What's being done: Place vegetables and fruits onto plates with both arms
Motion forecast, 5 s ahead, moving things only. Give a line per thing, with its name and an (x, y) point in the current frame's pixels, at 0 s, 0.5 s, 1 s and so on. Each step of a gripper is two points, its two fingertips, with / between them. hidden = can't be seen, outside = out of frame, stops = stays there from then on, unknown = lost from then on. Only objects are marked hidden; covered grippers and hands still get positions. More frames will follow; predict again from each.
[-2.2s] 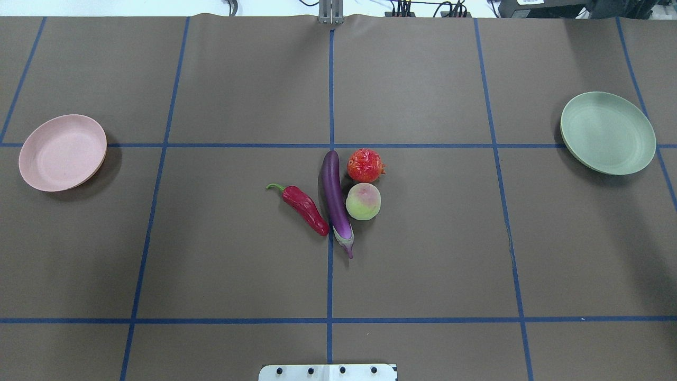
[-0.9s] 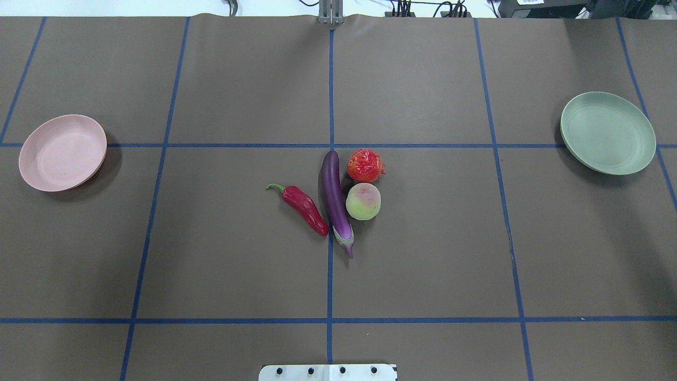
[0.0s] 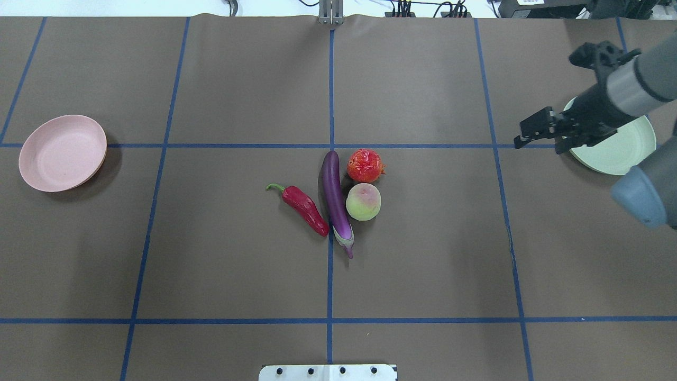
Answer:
red pomegranate: (365, 166) (365, 166) (365, 166) (365, 166) (365, 166) (364, 166) (363, 166) (366, 158) (397, 113) (507, 66) (594, 78)
robot's left gripper: outside outside outside outside outside outside outside outside/(26, 145) (134, 164)/(175, 153) (233, 197)/(270, 176) (278, 205)/(311, 182)
robot's right gripper: (513, 145)/(551, 151) (408, 140)/(447, 152) (363, 118)/(398, 136) (355, 123)/(387, 145) (358, 139)/(389, 159) (355, 152)/(385, 171) (353, 155)/(382, 173) (353, 149)/(378, 167) (403, 88)/(429, 107) (500, 56)/(528, 72) (580, 69)/(611, 77)

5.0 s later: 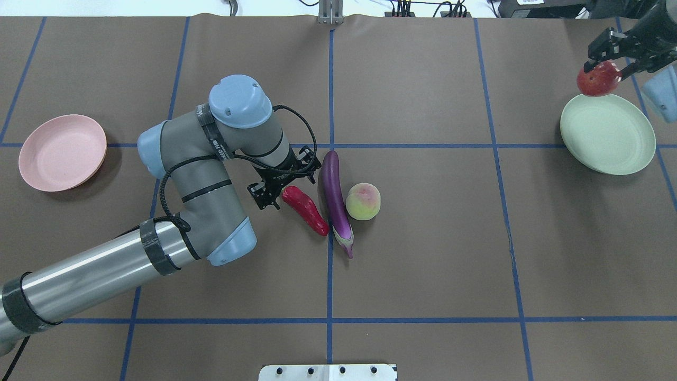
red pomegranate: (599, 78) (622, 95) (636, 114) (636, 125) (632, 130) stops
red chili pepper: (303, 207) (303, 207) (302, 181) (229, 137) (102, 129) (65, 131) (68, 137) hidden hidden (70, 140) (70, 140)
robot's left gripper: (279, 206)/(312, 183) (289, 215)/(318, 195) (299, 189)/(311, 181) (225, 133)/(238, 126) (94, 118)/(109, 115) (51, 130)/(66, 128) (51, 120)/(88, 112) (121, 127)/(158, 114) (162, 139)/(198, 123) (207, 147)/(244, 129) (246, 164)/(284, 146)
robot's right gripper: (582, 70)/(613, 78) (610, 89)/(641, 93) (625, 107)/(656, 110) (619, 117)/(653, 121) (568, 113)/(605, 121) (484, 132)/(522, 146) (397, 162)/(434, 182) (362, 176)/(396, 199) (349, 177)/(383, 200) (348, 182)/(381, 203) (351, 185)/(382, 205)

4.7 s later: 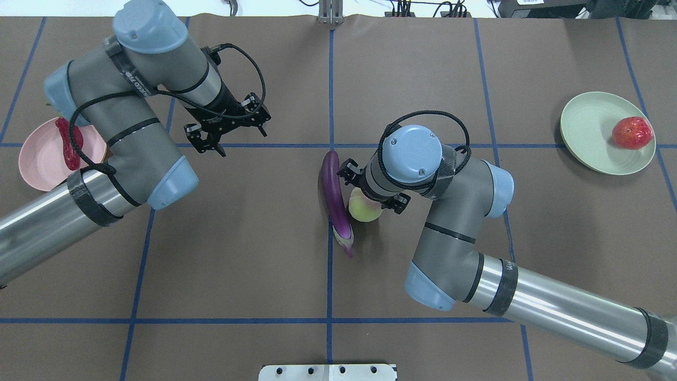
green-pink peach: (365, 203) (369, 202) (374, 196) (420, 156) (509, 119) (577, 107) (597, 123) (603, 130) stops
purple eggplant: (336, 201) (336, 201) (336, 201) (336, 201) (336, 201) (336, 201) (334, 186) (280, 166) (159, 148) (62, 143) (38, 153)
robot's left gripper: (225, 153)/(263, 135) (251, 165)/(289, 147) (255, 165)/(292, 147) (266, 171)/(303, 153) (308, 187)/(344, 173) (322, 199)/(357, 190) (333, 191)/(349, 186) (278, 160)/(293, 158) (140, 138)/(156, 138) (56, 133)/(71, 133) (29, 146)/(51, 145)
robot's right gripper: (349, 184)/(382, 205) (355, 186)/(383, 203) (369, 184)/(391, 198) (406, 144)/(428, 159) (505, 99)/(530, 109) (570, 96)/(595, 102) (600, 110)/(626, 113) (593, 105)/(633, 109) (576, 96)/(616, 101) (570, 94)/(609, 100) (570, 95)/(609, 101)

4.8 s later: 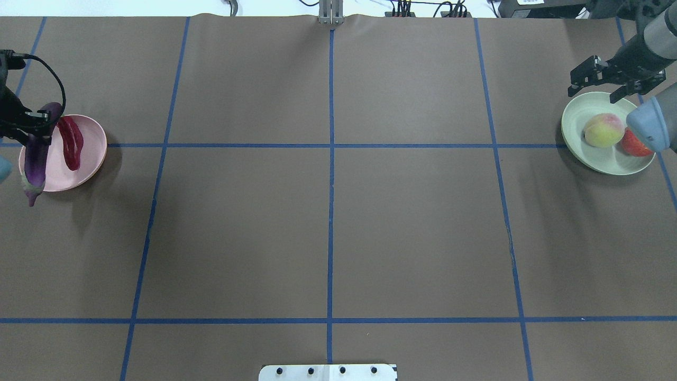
robot's left gripper: (35, 144)/(52, 143) (14, 146)/(56, 143) (14, 138)/(58, 135) (20, 133)/(63, 132) outside/(37, 115) outside outside outside outside stops
robot's right gripper: (570, 95)/(609, 101) (571, 96)/(610, 101) (572, 98)/(612, 103) (573, 92)/(613, 98) (602, 72)/(643, 79) (658, 76)/outside outside outside stops

